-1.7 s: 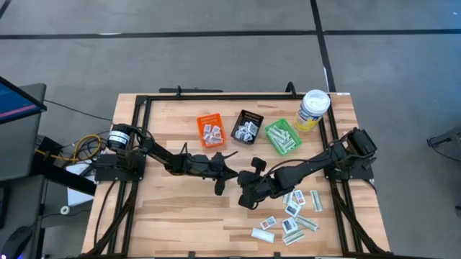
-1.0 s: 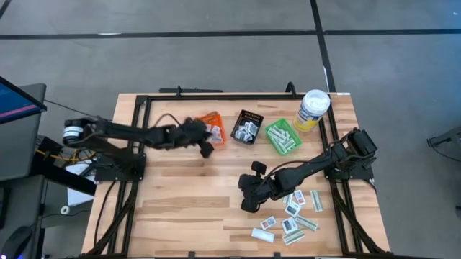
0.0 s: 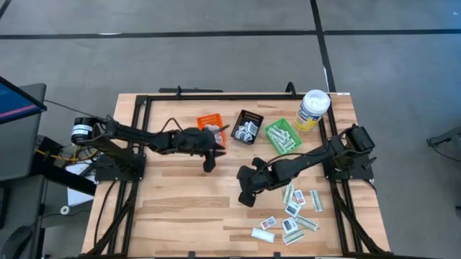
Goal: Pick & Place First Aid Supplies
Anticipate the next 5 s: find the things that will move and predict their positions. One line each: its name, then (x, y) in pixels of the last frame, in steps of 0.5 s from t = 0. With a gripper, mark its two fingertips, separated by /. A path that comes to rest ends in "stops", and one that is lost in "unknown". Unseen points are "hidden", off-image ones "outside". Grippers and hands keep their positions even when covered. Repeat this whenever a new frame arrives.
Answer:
small red-and-white packet: (268, 223) (268, 223) (268, 223) (268, 223) (267, 223) hidden (243, 182) hidden hidden (239, 181) (237, 180)
robot's left gripper: (225, 148)/(226, 152) (225, 160)/(226, 164) (225, 160)/(226, 164) (225, 160)/(226, 164) (225, 160)/(226, 164) (225, 167)/(225, 171) (230, 184)/(230, 189) (233, 175)/(234, 179) stops
robot's right gripper: (241, 184)/(242, 181) (262, 221)/(262, 213) (272, 221)/(271, 213) (271, 221)/(270, 214) (272, 217)/(272, 217) (269, 208)/(269, 208) (250, 180)/(250, 180) (245, 174)/(245, 174) (248, 173)/(248, 173) (244, 177)/(244, 177) (242, 175)/(242, 175)

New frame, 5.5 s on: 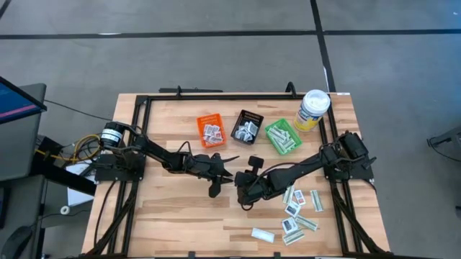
small red-and-white packet: (236, 179) (235, 178) (233, 173) hidden hidden hidden (212, 139) stops
white wrapped bandage: (263, 235) (263, 235) (263, 235) (263, 235) (263, 235) (263, 235) (263, 235) (262, 235) (260, 233) (264, 203) (268, 165)
robot's left gripper: (233, 177)/(233, 182) (233, 178)/(233, 178) (230, 167)/(230, 167) (215, 131)/(215, 131) (215, 138)/(216, 140) (220, 140)/(221, 144) (223, 164)/(224, 168) stops
robot's right gripper: (239, 175)/(239, 175) (239, 175)/(239, 175) (240, 181)/(241, 177) (239, 183)/(241, 178) (238, 183)/(239, 178) (237, 183)/(238, 178) (247, 213)/(247, 208) (260, 235)/(259, 230) (257, 227)/(257, 226) (256, 212)/(256, 212) (268, 163)/(268, 163)

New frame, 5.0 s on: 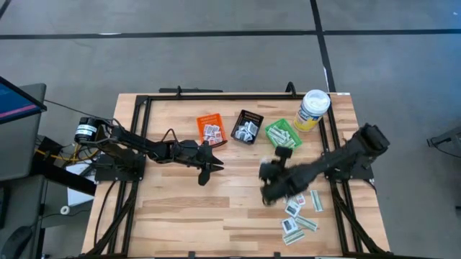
white wrapped bandage: (268, 165) hidden hidden (282, 136) stops
robot's right gripper: (268, 163)/(268, 163) (284, 135)/(284, 134) (281, 132)/(282, 129) (280, 157)/(282, 152) (286, 196)/(288, 189) (291, 190)/(294, 185) (289, 188)/(290, 188) (286, 178)/(287, 177) (287, 184)/(289, 178) (287, 182)/(288, 181) (286, 177)/(287, 177)

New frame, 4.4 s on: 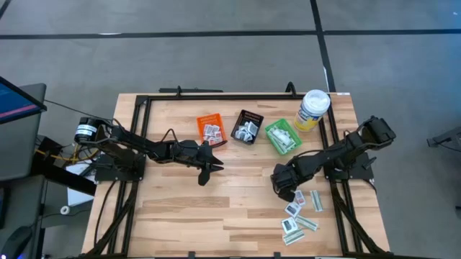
robot's right gripper: (287, 183)/(288, 180) (286, 181)/(286, 181) (288, 151)/(288, 151) (283, 133)/(283, 133) (282, 140)/(283, 137) (284, 137)/(285, 132) (286, 163)/(288, 158) (306, 192)/(310, 187) (309, 197)/(314, 194) (309, 196)/(310, 196) (310, 179)/(310, 179)

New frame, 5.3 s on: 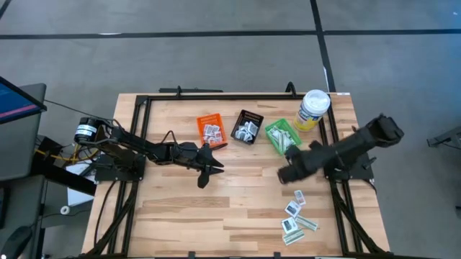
small red-and-white packet: (300, 197) (300, 197) (300, 197) (300, 197) hidden hidden hidden hidden hidden hidden (229, 187)
robot's left gripper: (224, 167)/(224, 172) (224, 167)/(224, 171) (224, 167)/(224, 171) (224, 167)/(224, 171) (224, 167)/(224, 171) (224, 167)/(224, 171) (224, 167)/(224, 171) (224, 167)/(224, 171) (225, 167)/(225, 171) (225, 171)/(225, 176) (226, 184)/(224, 189)
robot's right gripper: (302, 159)/(302, 159) (282, 135)/(283, 134) (278, 139)/(281, 136) (280, 158)/(285, 154) (283, 182)/(287, 178) (294, 198)/(298, 194) (293, 193)/(297, 190) (295, 195)/(296, 194) (278, 190)/(278, 190) (240, 191)/(240, 191) (231, 190)/(231, 190)

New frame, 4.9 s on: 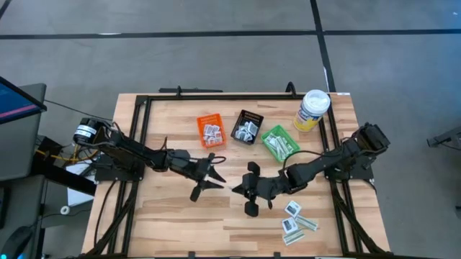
small red-and-white packet: (230, 188) (226, 185) (227, 181) (225, 168) hidden (214, 134) stops
robot's left gripper: (226, 183)/(224, 188) (226, 184)/(224, 189) (227, 181)/(227, 181) (225, 156)/(225, 157) (215, 133)/(215, 134) (208, 123)/(211, 127) (225, 142)/(226, 146) (226, 149)/(226, 153) stops
robot's right gripper: (233, 190)/(233, 190) (227, 184)/(227, 184) (227, 179)/(227, 179) (244, 183)/(244, 183) (245, 182)/(245, 182) (244, 182)/(244, 182) (242, 177)/(242, 177) (253, 195)/(254, 190) (281, 209)/(283, 204) (292, 204)/(295, 200) (292, 204)/(295, 200)

